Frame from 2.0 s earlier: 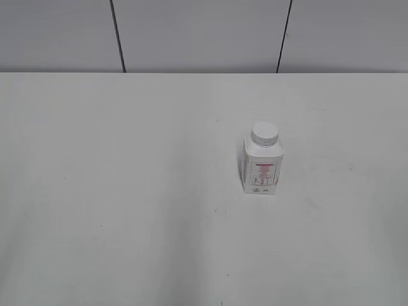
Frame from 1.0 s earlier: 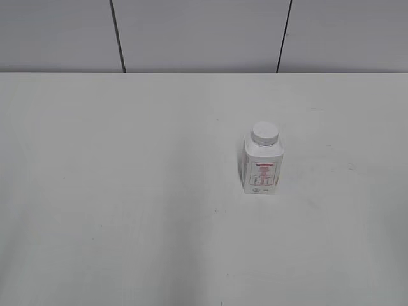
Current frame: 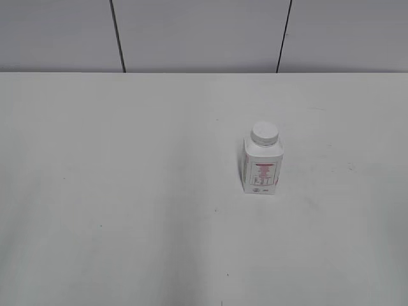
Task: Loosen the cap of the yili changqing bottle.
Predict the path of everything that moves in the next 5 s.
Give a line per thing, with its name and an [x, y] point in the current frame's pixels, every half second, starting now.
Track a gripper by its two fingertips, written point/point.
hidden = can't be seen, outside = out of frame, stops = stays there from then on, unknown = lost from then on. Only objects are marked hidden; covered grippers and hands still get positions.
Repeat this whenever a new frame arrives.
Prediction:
robot's left gripper: outside outside outside outside outside outside [72, 69]/[91, 81] [135, 98]/[144, 117] [189, 120]/[196, 144] [231, 142]/[237, 168] [254, 139]/[260, 165]

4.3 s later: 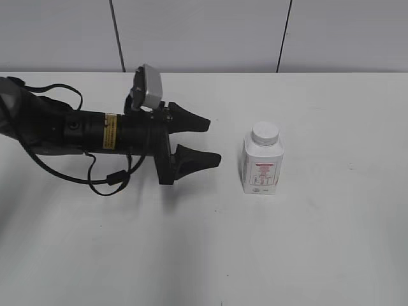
robot's left gripper: [217, 133]/[223, 159] [246, 142]/[252, 169] [258, 139]/[264, 165] [258, 143]/[263, 162] stops
robot's right gripper: outside outside outside outside outside outside outside outside [343, 102]/[374, 102] [258, 103]/[286, 101] [248, 118]/[282, 115]

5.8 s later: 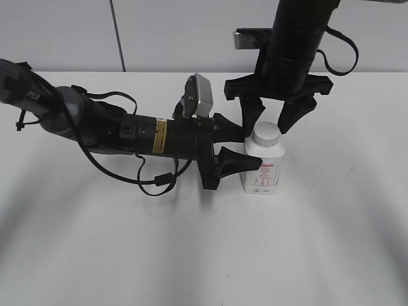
robot's right gripper: [247, 134]/[278, 131] [253, 142]/[277, 140] [259, 147]/[274, 135] [269, 149]/[266, 131] [259, 142]/[265, 115] [245, 117]/[281, 114] [243, 129]/[279, 128] [251, 141]/[277, 140] [255, 145]/[274, 137] [269, 149]/[262, 131] [261, 153]/[260, 130]

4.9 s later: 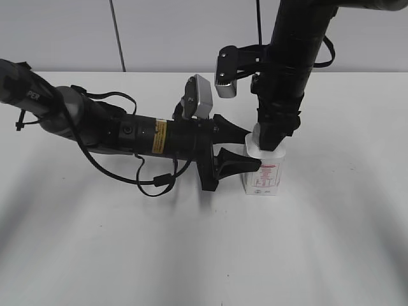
robot's right gripper: [265, 149]/[261, 131] [255, 153]/[261, 129] [246, 114]/[277, 104] [244, 123]/[281, 122] [245, 135]/[278, 134] [251, 135]/[275, 134] [263, 144]/[263, 127] [264, 145]/[264, 125] [248, 121]/[263, 100] [244, 115]/[281, 112] [249, 132]/[286, 128]

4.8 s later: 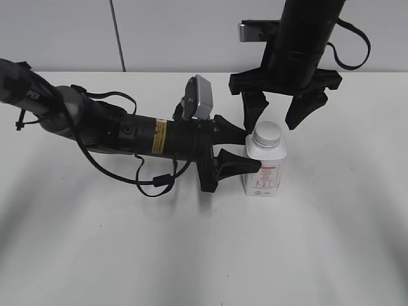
white bottle cap: [267, 133] [267, 133] [267, 133] [267, 133] [267, 124] [270, 111] [287, 105] [326, 111] [377, 157] [355, 162] [347, 172]
robot's right gripper: [249, 131]/[286, 127] [253, 135]/[281, 132] [256, 136]/[279, 132] [269, 142]/[267, 125] [268, 135]/[265, 117] [267, 117]/[272, 100] [268, 108]/[290, 102] [317, 107]/[340, 104] [361, 161]/[385, 159] [340, 170]/[361, 168] [335, 171]/[357, 168]

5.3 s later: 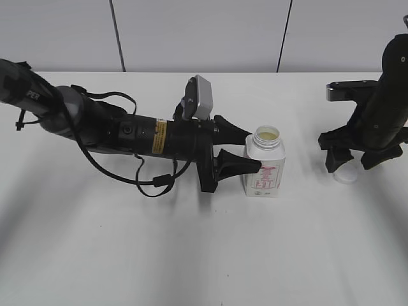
robot's left gripper: [259, 147]/[262, 167] [244, 145]/[247, 171] [209, 121]/[211, 146] [132, 61]/[145, 79] [71, 80]/[92, 92] [36, 83]/[59, 93] [4, 74]/[32, 80] outside outside outside outside
robot's right gripper: [330, 171]/[361, 167] [330, 172]/[361, 169] [329, 158]/[361, 156] [333, 115]/[366, 114] [345, 78]/[380, 74] [369, 50]/[406, 42] [380, 59]/outside [397, 33]/outside outside outside outside

